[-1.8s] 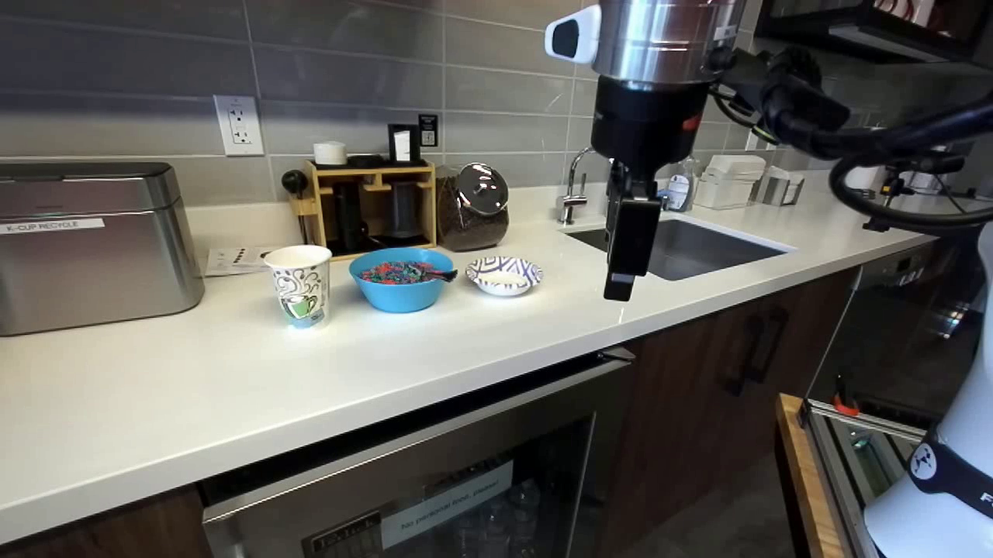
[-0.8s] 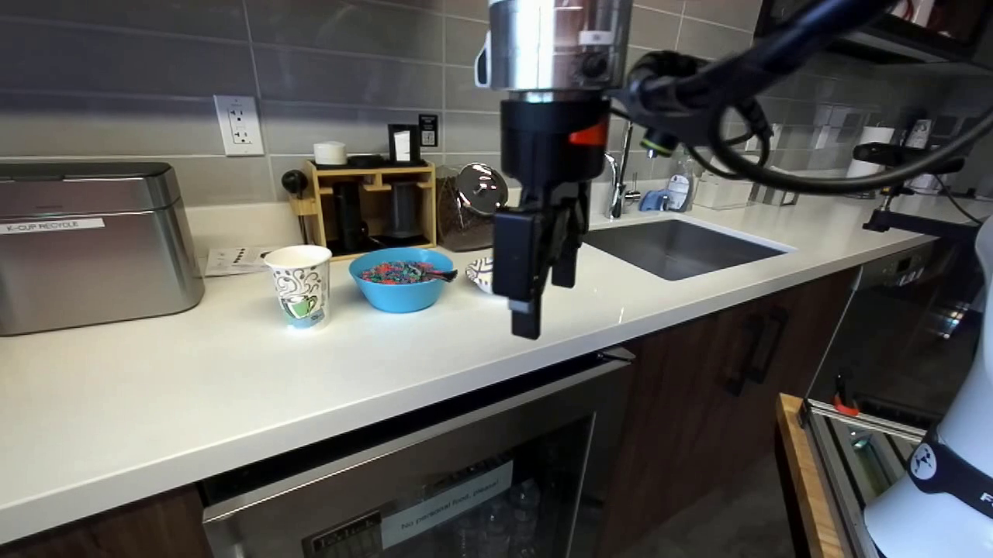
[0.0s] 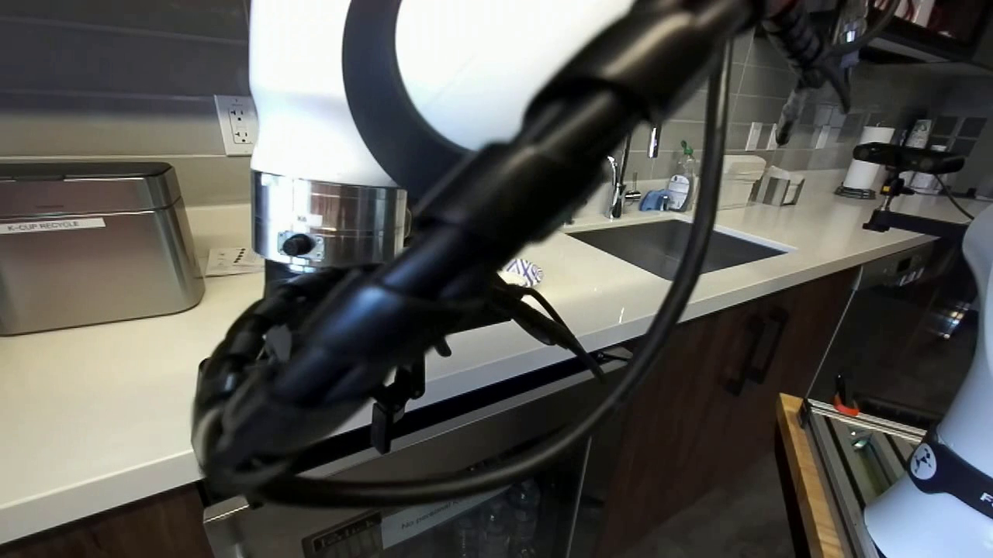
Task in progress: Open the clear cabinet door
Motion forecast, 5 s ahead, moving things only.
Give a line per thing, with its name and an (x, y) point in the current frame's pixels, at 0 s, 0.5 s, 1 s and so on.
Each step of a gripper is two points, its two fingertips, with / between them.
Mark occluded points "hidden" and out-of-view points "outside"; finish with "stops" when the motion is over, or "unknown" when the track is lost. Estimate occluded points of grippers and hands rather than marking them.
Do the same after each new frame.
gripper: (376, 446)/(261, 496) (370, 451)/(255, 495) (335, 520)/outside (297, 551)/outside outside outside outside outside outside outside outside

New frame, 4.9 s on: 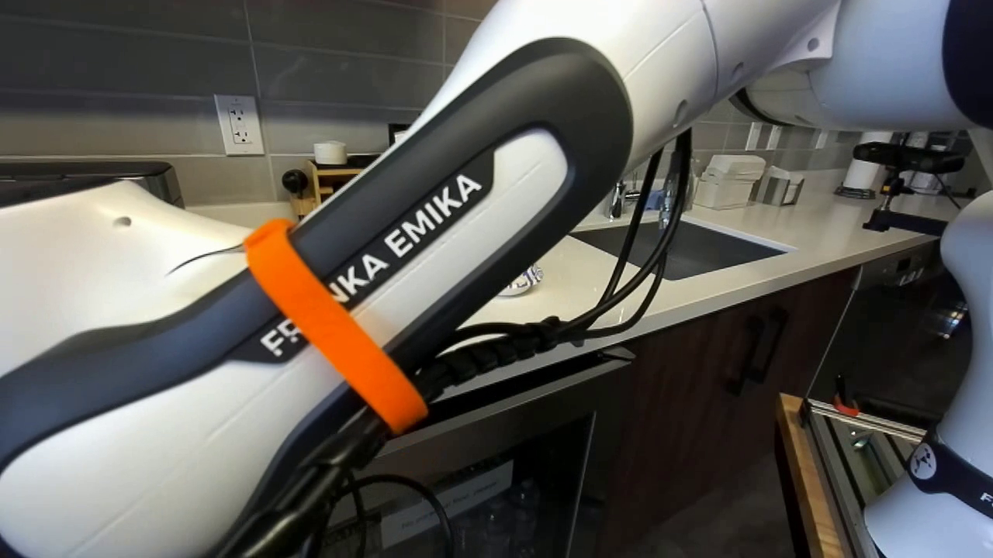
gripper: outside (286, 540)/outside outside outside outside outside outside outside outside outside outside

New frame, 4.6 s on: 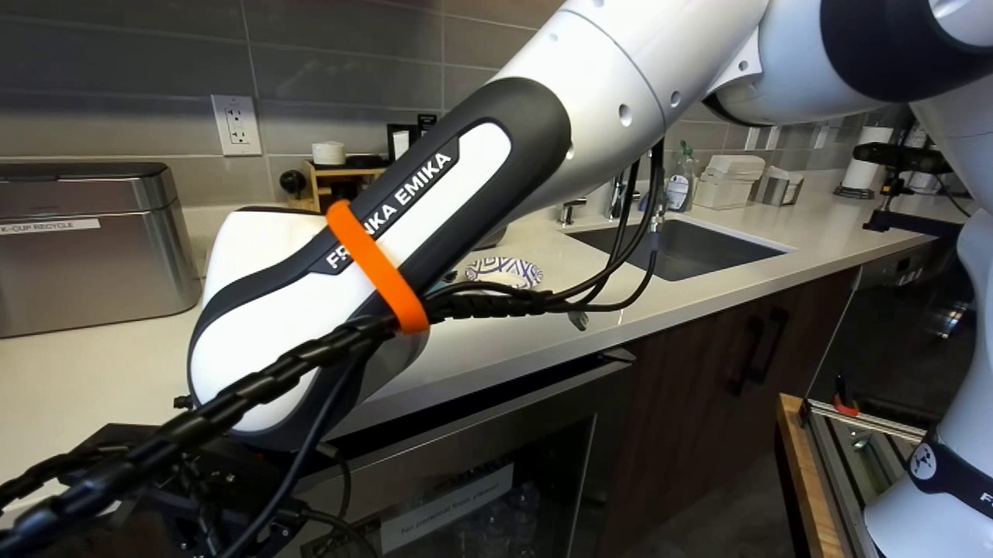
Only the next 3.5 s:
glass cabinet door with steel frame: (441, 482) (448, 486) (507, 491) (527, 493) stops
gripper: outside outside outside outside outside outside (530, 502)/(426, 539) (530, 367)/(437, 399)

